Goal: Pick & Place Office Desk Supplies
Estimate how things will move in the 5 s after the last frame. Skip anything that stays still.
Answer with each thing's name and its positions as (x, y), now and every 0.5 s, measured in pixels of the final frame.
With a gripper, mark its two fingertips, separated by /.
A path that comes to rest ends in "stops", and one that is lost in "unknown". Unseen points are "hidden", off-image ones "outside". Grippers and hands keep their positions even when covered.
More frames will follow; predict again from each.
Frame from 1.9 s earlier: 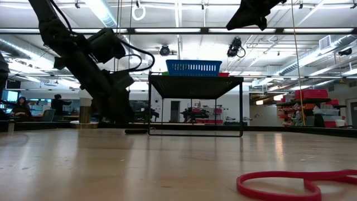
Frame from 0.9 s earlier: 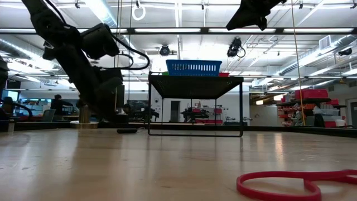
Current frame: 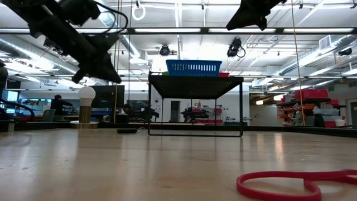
black stick with key ring: (129, 131) (129, 131) (129, 131) (129, 131) (128, 131) (124, 128) (131, 93) (147, 37) (158, 20) (163, 17) (167, 15)
robot's left gripper: (121, 84)/(121, 83) (133, 44)/(133, 44) (148, 29)/(148, 29) (119, 100)/(123, 98) (116, 131)/(125, 129) (117, 133)/(119, 133) (117, 99)/(118, 98) (142, 40)/(143, 40) (153, 21)/(153, 20) (159, 18)/(159, 18) (160, 18)/(161, 15)
robot's right gripper: (227, 28)/(227, 29) (215, 26)/(215, 27) (191, 16)/(195, 24) (191, 16)/(196, 27) (191, 16)/(196, 27) (191, 16)/(196, 27) (192, 19)/(197, 29) (188, 10)/(193, 23) (168, 7)/(172, 27) (164, 11)/(167, 29) (165, 14)/(165, 19)

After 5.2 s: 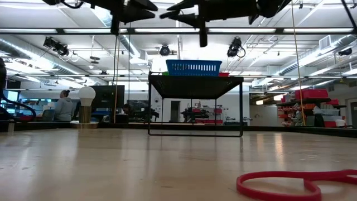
red rubber band: (306, 183) (306, 183) (306, 183) (306, 183) (306, 183) (306, 183) (306, 183) (305, 183) (297, 171) (263, 127) (251, 140)
robot's left gripper: (156, 15)/(158, 9) (138, 21)/(139, 17) (139, 29)/(139, 28) (139, 33)/(139, 33) (131, 55)/(131, 54) (130, 58)/(130, 57) (129, 61)/(129, 60) (129, 64)/(128, 63) stops
robot's right gripper: (168, 11)/(169, 17) (207, 51)/(208, 53) (206, 67)/(212, 73) (219, 45)/(224, 49) (239, 34)/(239, 34) (235, 36)/(235, 36) (315, 99)/(307, 105) (344, 158)/(315, 154) (345, 190)/(330, 184) (238, 94)/(238, 94) (244, 125)/(244, 125)

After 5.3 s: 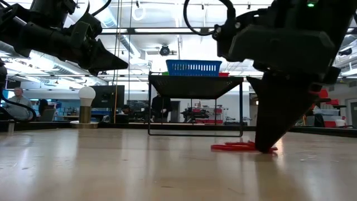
red rubber band: (244, 147) (244, 149) (244, 149) (244, 148) (237, 125) (220, 91) (197, 54) hidden hidden hidden hidden
robot's left gripper: (128, 66)/(128, 65) (128, 66)/(128, 66) (127, 69)/(127, 69) (127, 69)/(127, 69) (127, 69)/(127, 68) (126, 63)/(126, 63) (126, 58)/(126, 58) (120, 54)/(120, 54) (121, 49)/(121, 48) stops
robot's right gripper: (260, 150)/(262, 149) (256, 154)/(265, 148) (254, 135)/(259, 129) (250, 157)/(251, 152) (255, 149)/(255, 149) (198, 26)/(198, 26) (186, 36)/(186, 36) (198, 74)/(199, 74) (199, 48)/(203, 48) (221, 28)/(221, 29) (251, 21)/(251, 22)

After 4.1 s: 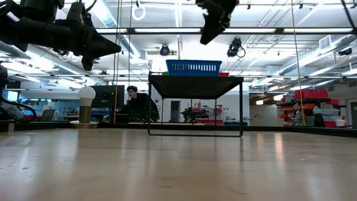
robot's left gripper: (121, 49)/(121, 48) (121, 51)/(121, 50) (121, 47)/(121, 46) (113, 25)/(112, 23) (101, 22)/(100, 21) (96, 28)/(95, 27) (98, 33)/(98, 32) (99, 37)/(98, 36) (101, 43)/(100, 42) stops
robot's right gripper: (201, 44)/(204, 45) (228, 24)/(228, 25) (252, 21)/(252, 22) (258, 37)/(258, 37) (269, 51)/(269, 51) (271, 52)/(271, 52) (270, 60)/(270, 60) (270, 70)/(270, 70) stops

